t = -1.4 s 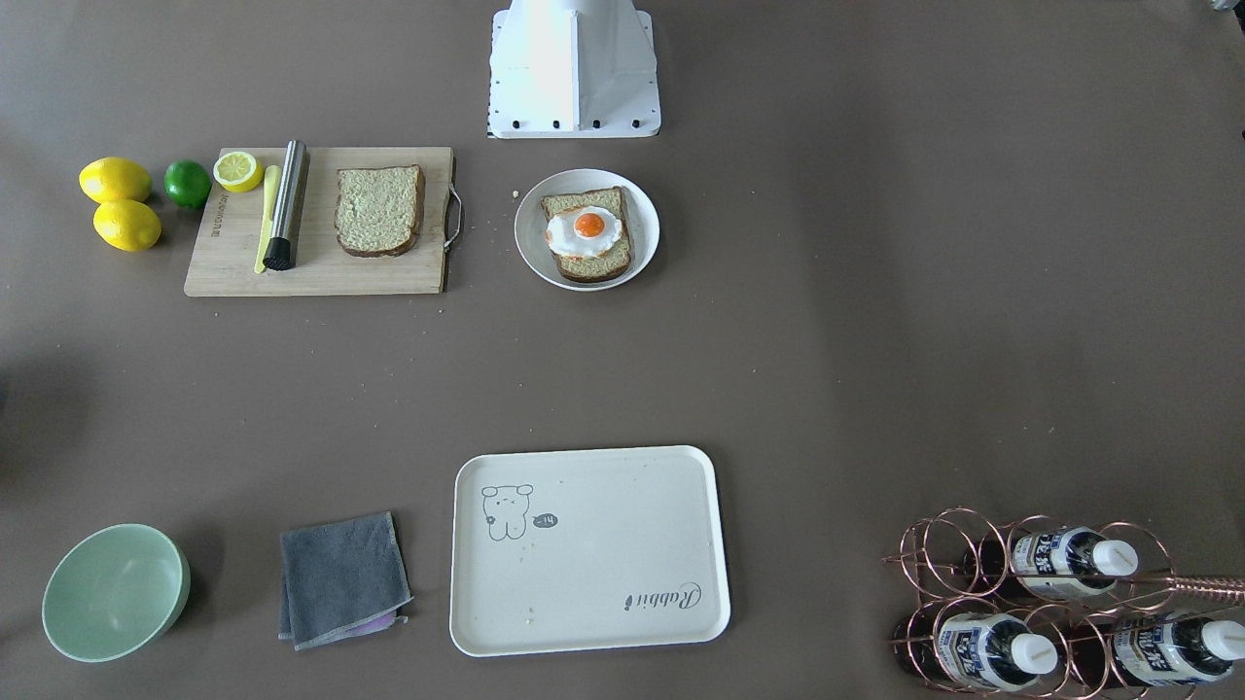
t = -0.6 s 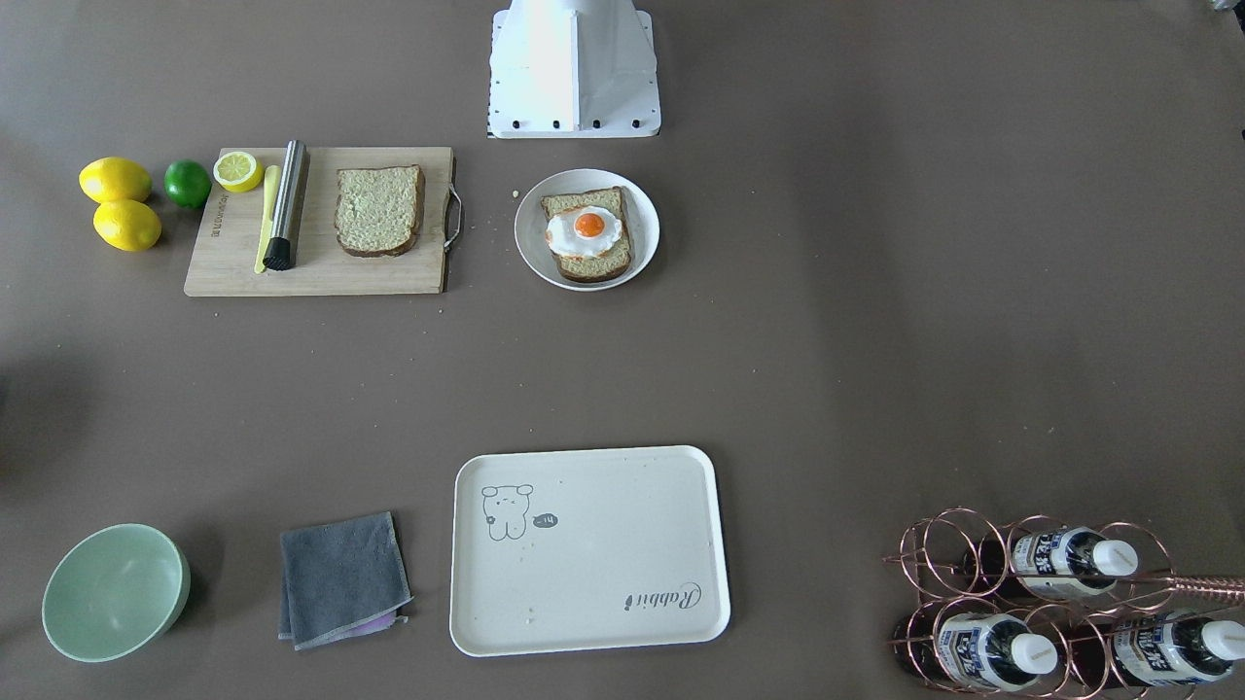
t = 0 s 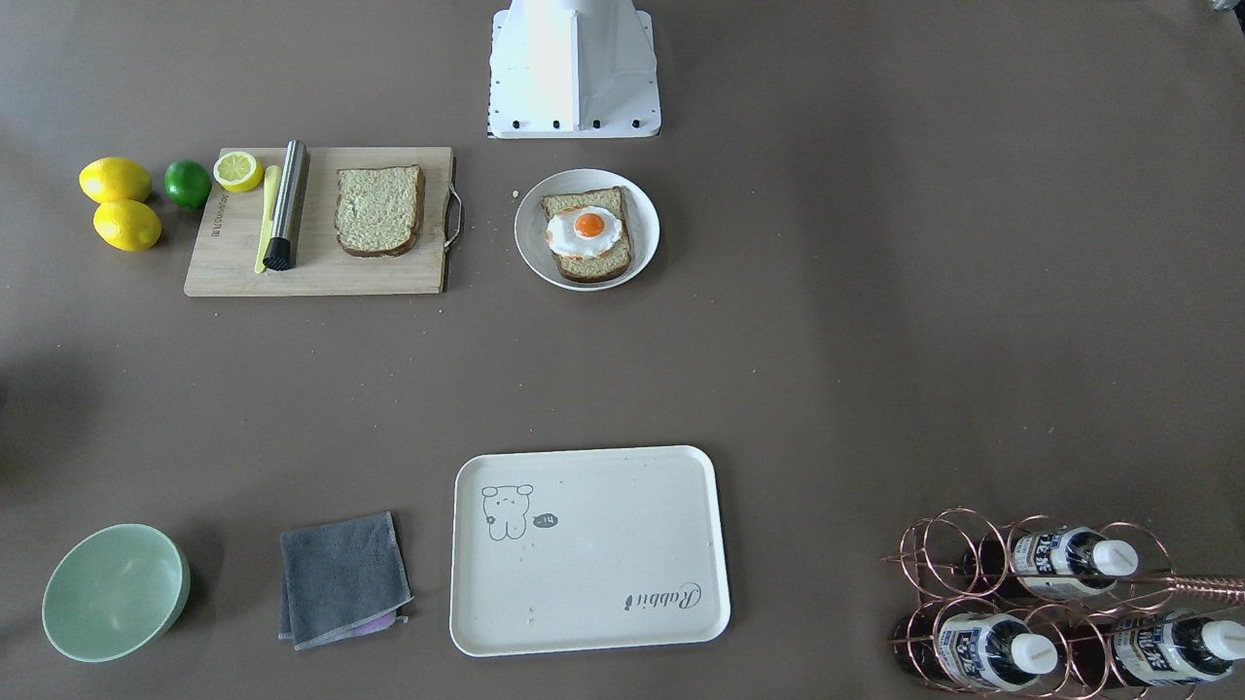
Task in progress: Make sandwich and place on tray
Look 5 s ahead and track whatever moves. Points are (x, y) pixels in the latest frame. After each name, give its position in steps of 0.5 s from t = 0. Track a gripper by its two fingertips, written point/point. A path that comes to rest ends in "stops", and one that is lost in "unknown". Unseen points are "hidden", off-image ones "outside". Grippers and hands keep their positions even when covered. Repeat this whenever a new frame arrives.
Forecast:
plain bread slice: (379, 210) (379, 210) (379, 210) (379, 210) (379, 210) (379, 210) (379, 210) (379, 210) (382, 210) (407, 206) (479, 195)
robot's left gripper: outside outside outside/(1241, 140) outside/(1235, 144) stops
robot's right gripper: outside outside outside (116, 229)/(47, 246) (237, 225)/(176, 238) (333, 218)/(280, 226) (367, 215)/(325, 220) (369, 215)/(331, 219) (356, 218)/(342, 219) (361, 205)/(354, 206) (420, 186)/(415, 188)

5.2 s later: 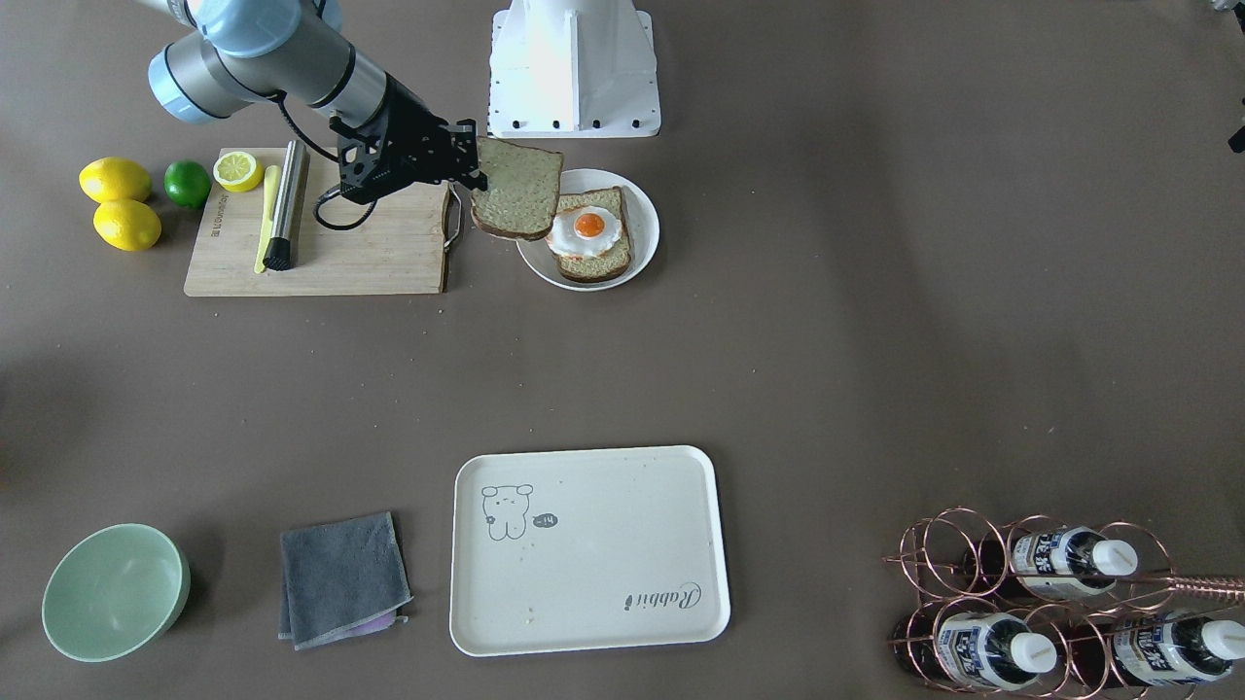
plain bread slice: (516, 189) (540, 198) (564, 208) (588, 218) stops
robot's left gripper: outside/(1238, 150) outside/(1238, 150) outside/(1238, 148) outside/(1237, 147) outside/(1205, 164) (1101, 214)/(1045, 201) (878, 223)/(824, 211) (752, 219)/(695, 212) (687, 221)/(642, 218) (666, 218)/(640, 216) (663, 220)/(639, 218)
robot's right gripper: (484, 188)/(480, 190) (564, 199)/(561, 200) (562, 218)/(558, 220) (558, 224)/(555, 226) (565, 216)/(526, 235) (491, 244)/(435, 262) (371, 276)/(312, 286) (232, 280)/(170, 295) (167, 275)/(103, 289) (138, 271)/(74, 285) (134, 269)/(69, 284)

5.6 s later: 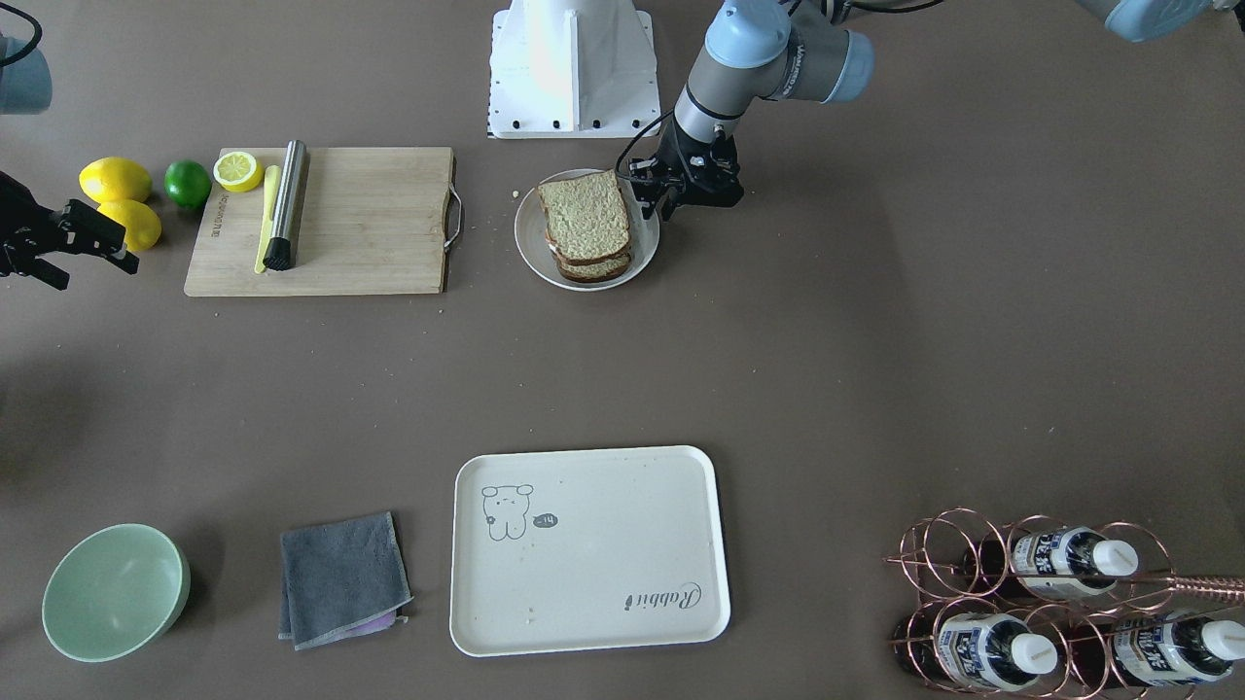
plain bread slice: (586, 216) (579, 217) (573, 217) (573, 270) (579, 358) (585, 445) (587, 499) (586, 531) (586, 546) stops
white round plate: (586, 229) (581, 230) (576, 231) (577, 284) (583, 370) (589, 457) (591, 510) (591, 541) (591, 556) stops
brown bread slice: (588, 233) (582, 235) (576, 237) (577, 290) (583, 377) (589, 465) (591, 517) (590, 546) (589, 560) stops
robot's left gripper: (662, 223)/(641, 222) (645, 221)/(643, 221) (639, 221)/(638, 221) (639, 244)/(637, 244) (651, 323)/(649, 323) (670, 441)/(668, 441) (664, 512)/(662, 512) (667, 535)/(665, 536) (692, 532)/(647, 534) (766, 461)/(702, 459) (857, 367)/(788, 361)
robot's right gripper: (134, 269)/(69, 283) (134, 268)/(69, 283) (135, 268)/(70, 283) (134, 268)/(69, 283) (133, 268)/(67, 283) (134, 267)/(68, 282) (134, 266)/(68, 282) (133, 266)/(68, 282) (137, 266)/(72, 282) (131, 270)/(64, 286) (55, 280)/outside

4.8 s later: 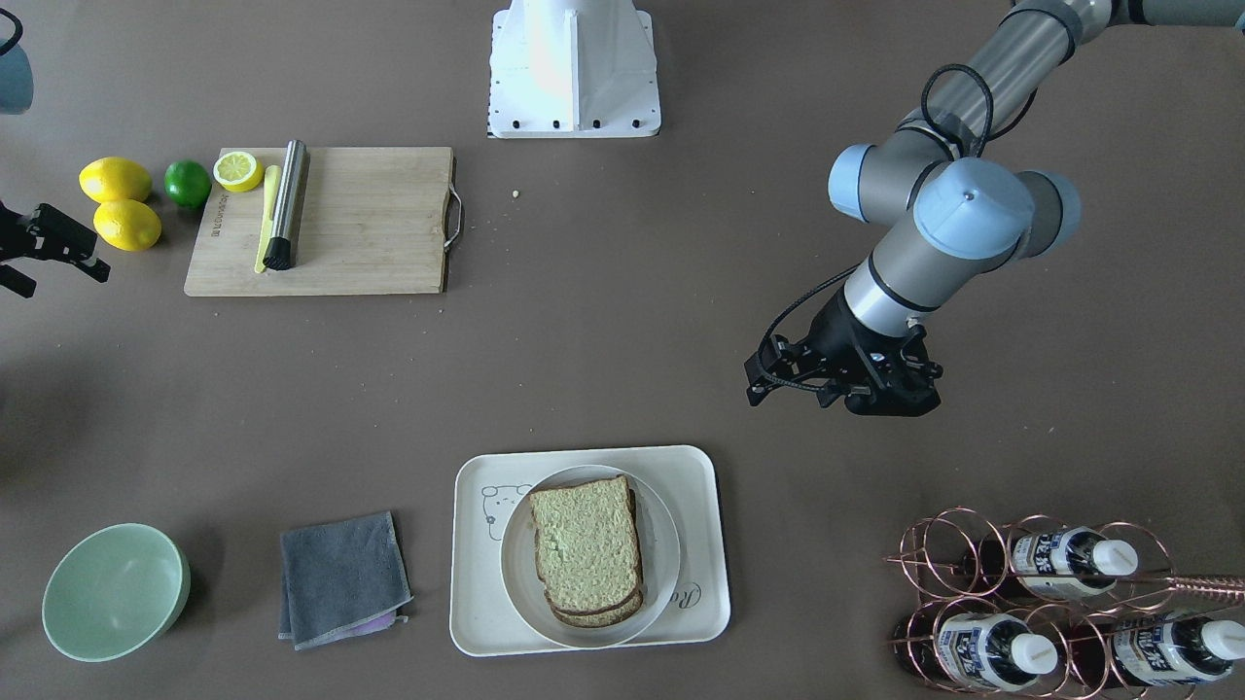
robot's left gripper: (817, 404)/(752, 400) (942, 334)/(869, 321) (1169, 282)/(1090, 263) outside/(1213, 207) outside/(1227, 199) outside/(1235, 194) stops
robot's right gripper: (100, 277)/(31, 291) outside outside outside outside outside outside outside stops

